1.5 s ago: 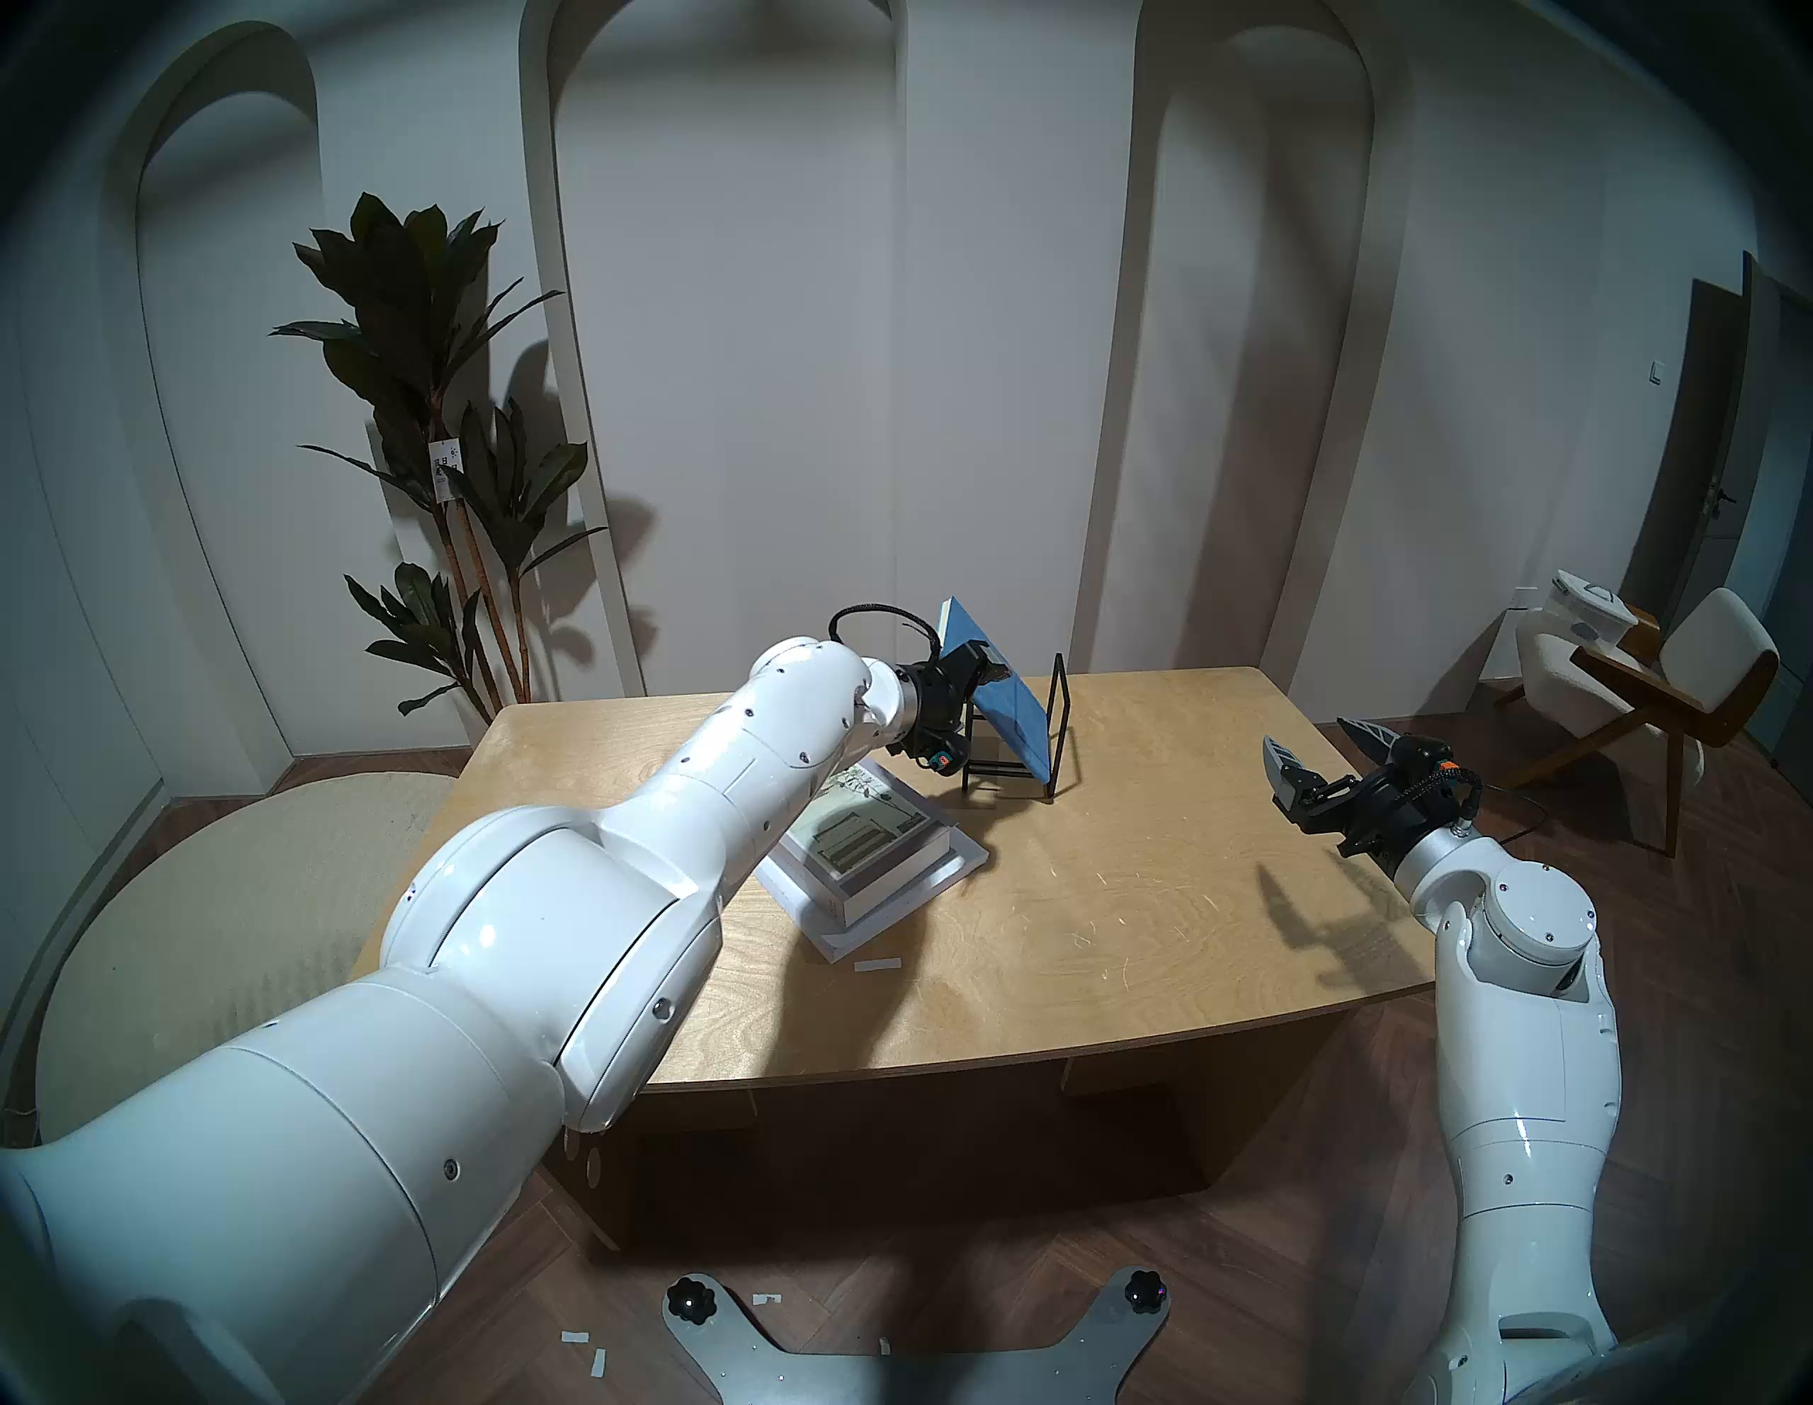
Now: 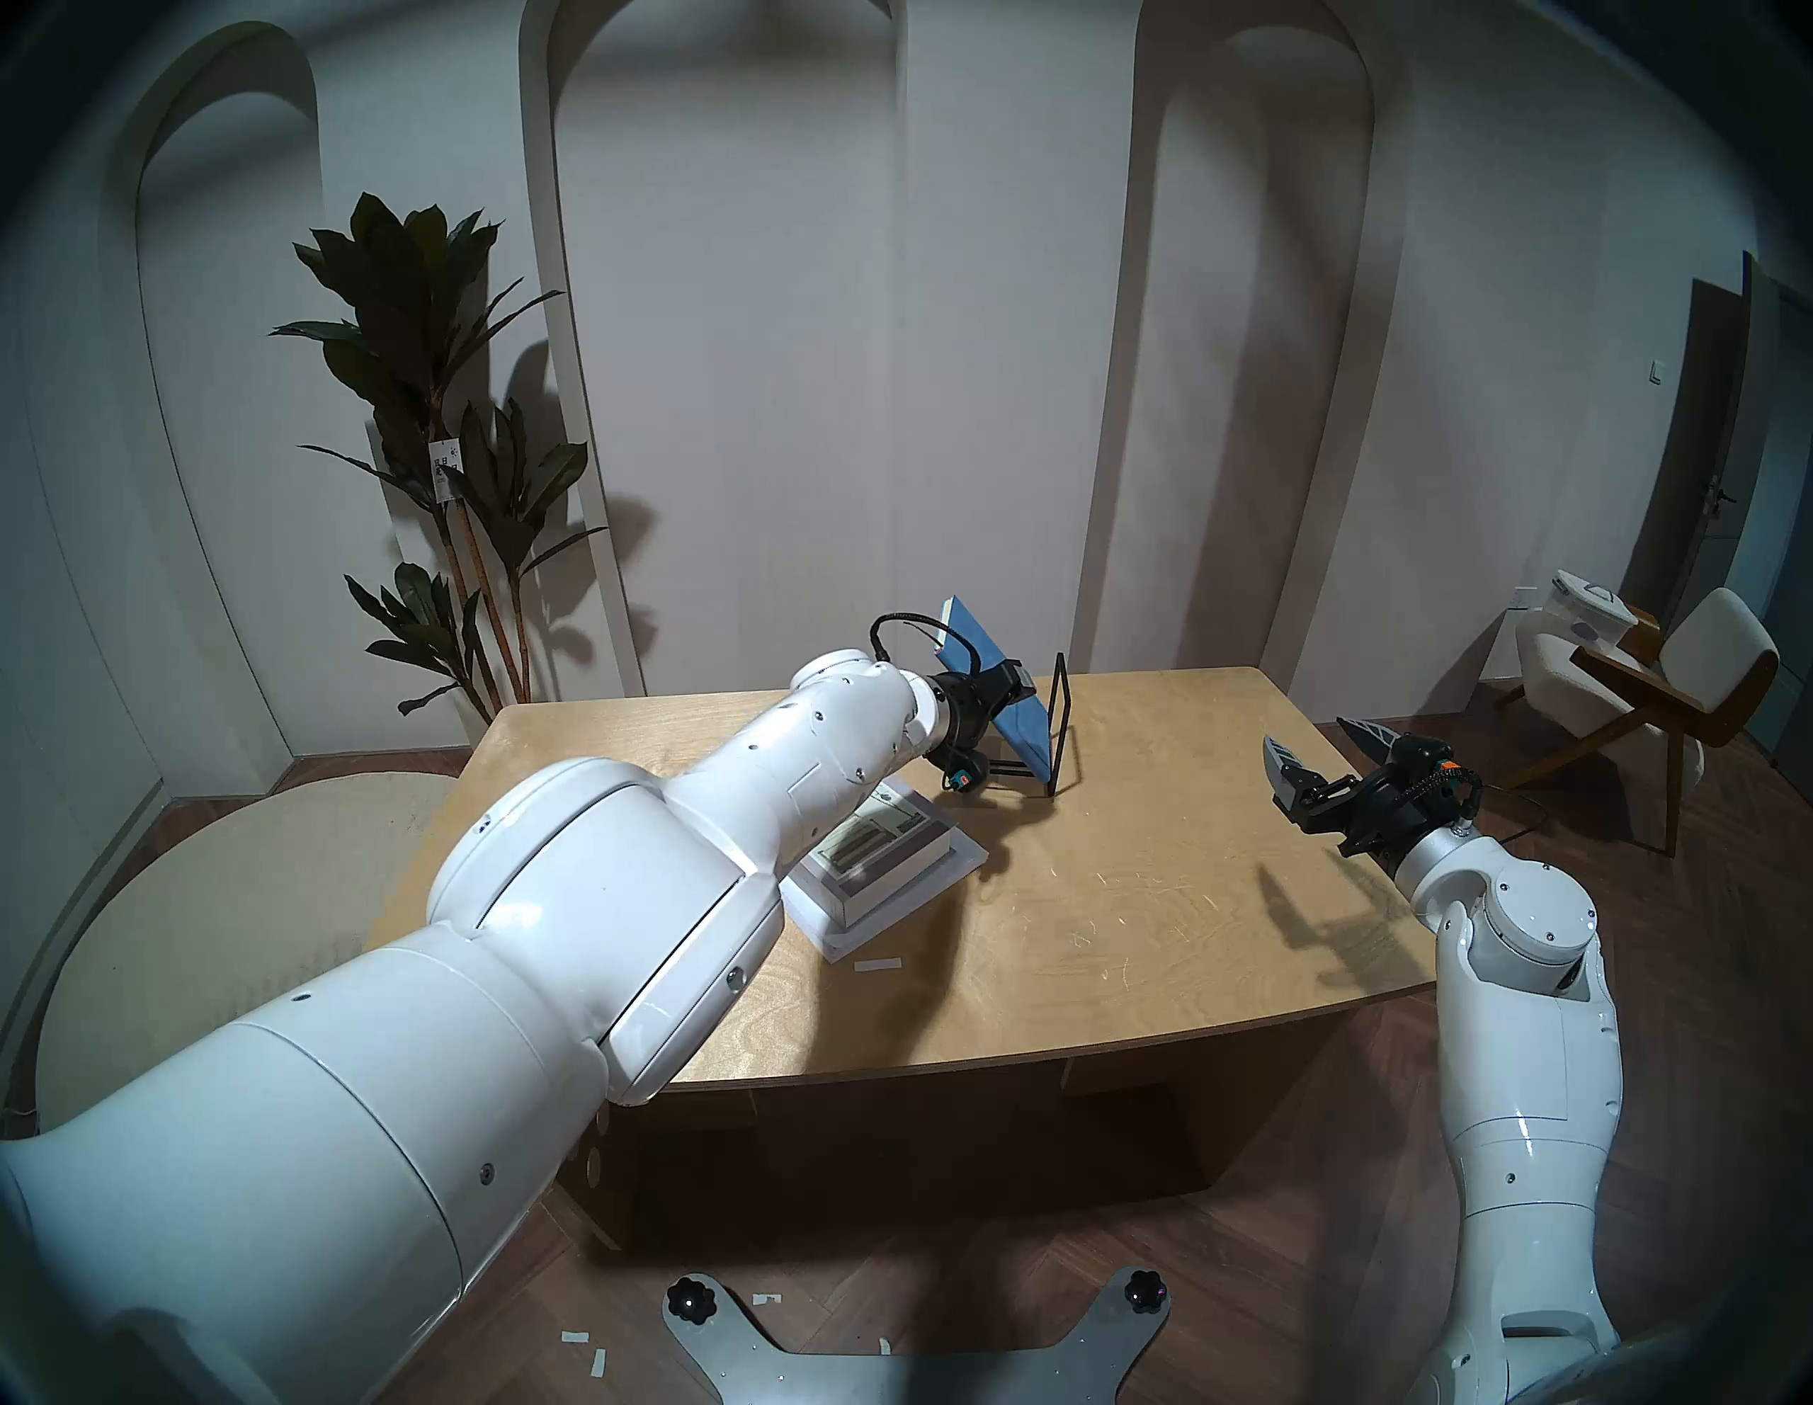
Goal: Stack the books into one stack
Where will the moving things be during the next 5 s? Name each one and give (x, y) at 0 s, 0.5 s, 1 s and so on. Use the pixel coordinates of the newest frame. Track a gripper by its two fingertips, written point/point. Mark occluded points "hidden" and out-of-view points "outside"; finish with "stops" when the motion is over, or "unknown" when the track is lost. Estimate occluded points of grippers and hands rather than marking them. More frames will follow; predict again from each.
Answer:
blue book: (997, 694) (1001, 692) (1005, 690) (1008, 683) (1006, 659) (1010, 623) (977, 542) (917, 498) (846, 520) (841, 535) (829, 583)
robot's left gripper: (1021, 690)/(968, 725) (1020, 671)/(972, 714) (1021, 664)/(974, 710) (991, 690)/(989, 692) (978, 663)/(976, 666) (992, 622)/(991, 623) (959, 546)/(958, 548) (887, 498)/(887, 500) (806, 533)/(806, 535) (796, 537)/(796, 539) (777, 591)/(777, 593)

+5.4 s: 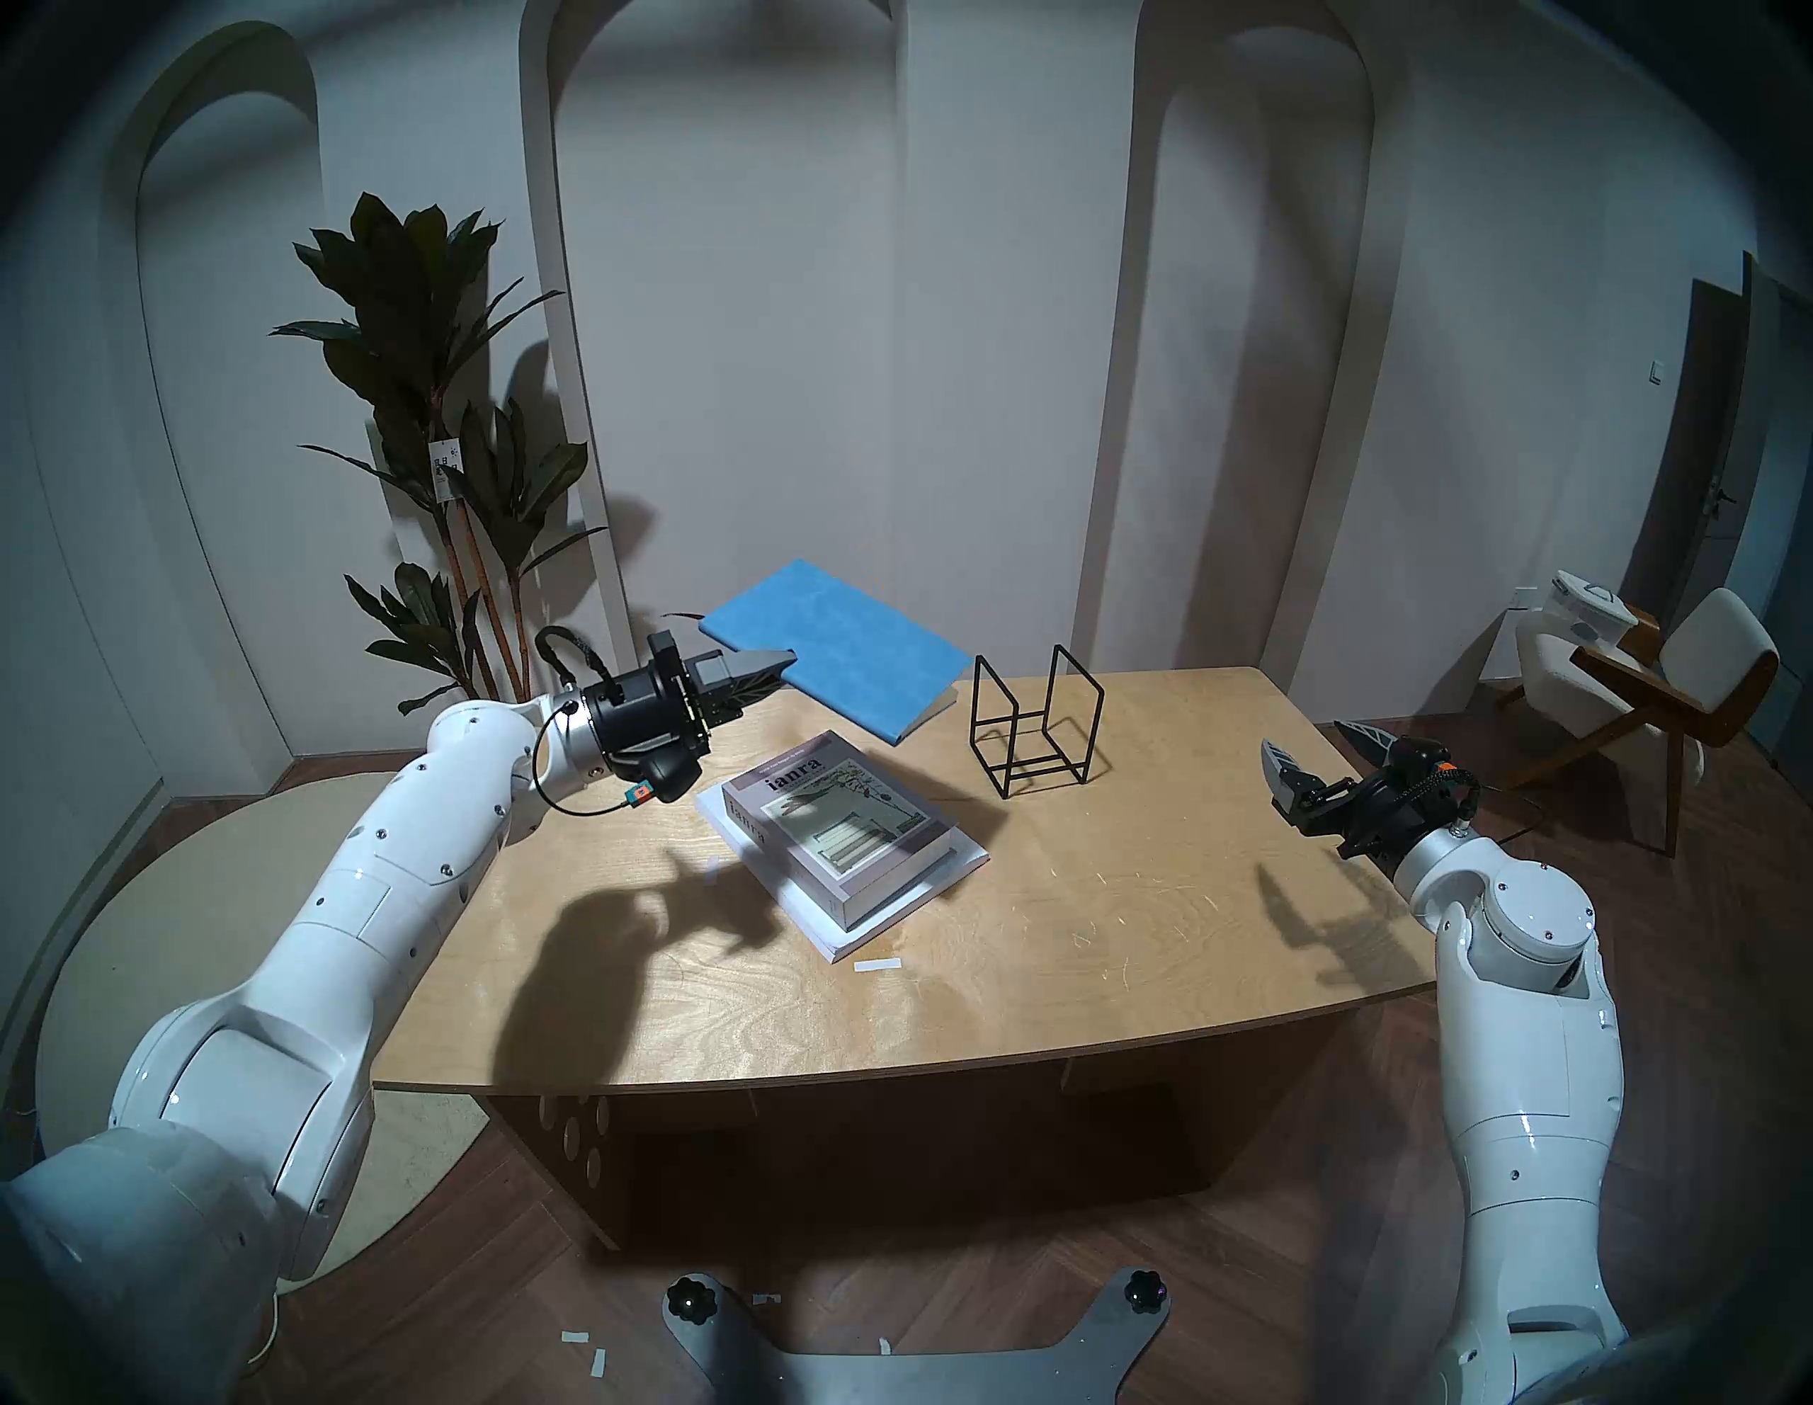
blue book: (836, 649) (842, 658) (849, 668) (856, 677) (825, 711) (810, 737) (809, 759) (813, 782) (811, 787) stops
robot's left gripper: (781, 658)/(781, 660) (803, 692)/(804, 694) (819, 699)/(819, 701) (816, 691)/(815, 693) (790, 711)/(789, 713) (776, 749)/(775, 751) (781, 757)/(781, 760) (776, 798)/(775, 800) (814, 808)/(774, 841) (820, 843)/(774, 850) (817, 843)/(779, 843)

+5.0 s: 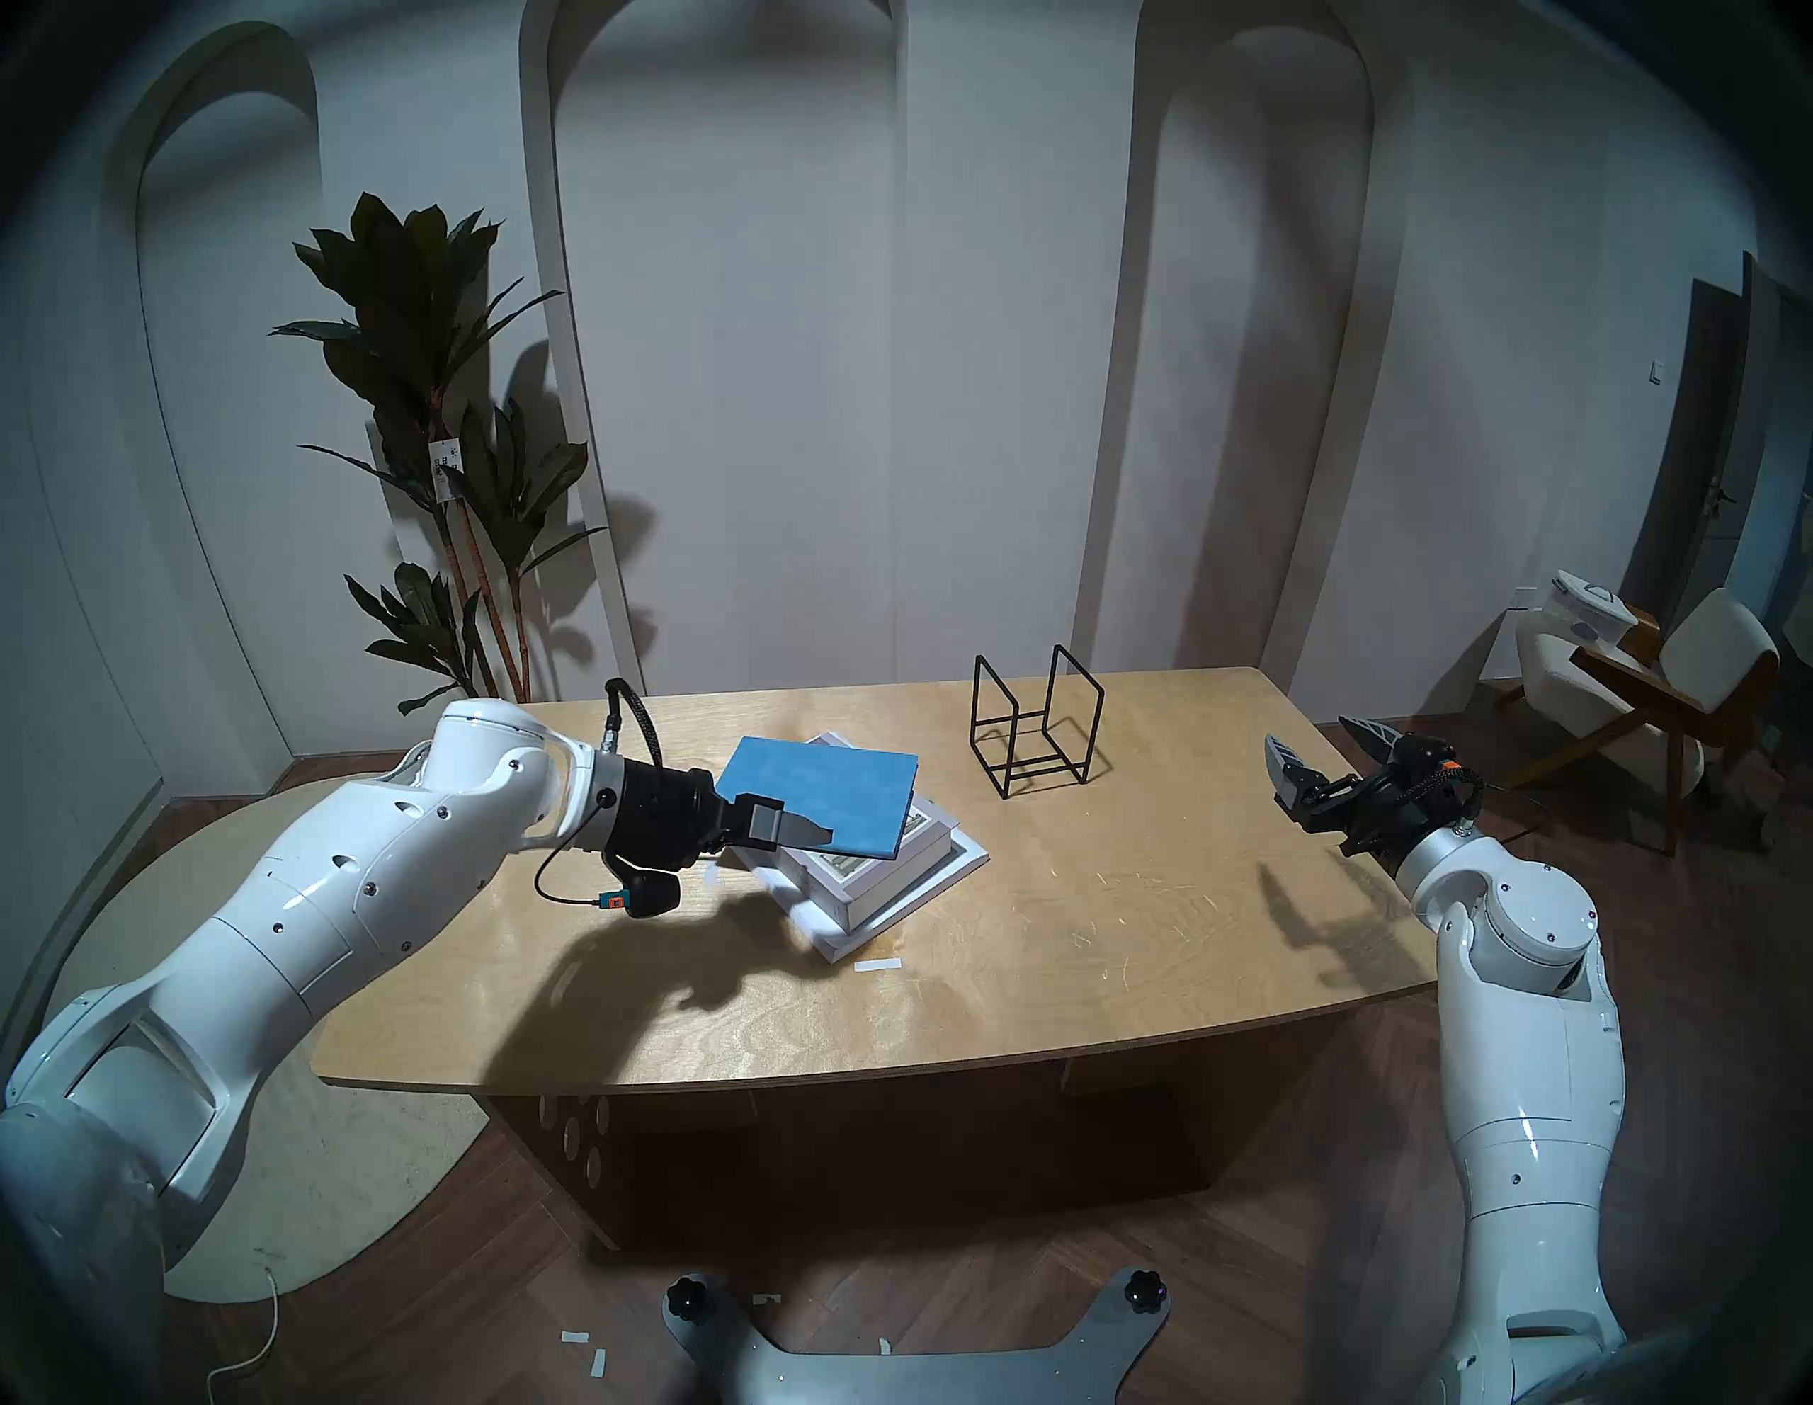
robot's left gripper: (817, 843)/(779, 843) (807, 715)/(797, 751) (700, 531)/(733, 595) (641, 493)/(688, 557) (568, 445)/(626, 506) (550, 513)/(610, 562) (543, 540)/(605, 582) (542, 554)/(602, 595) (553, 579)/(612, 620) (537, 585)/(602, 622) (534, 592)/(601, 628)

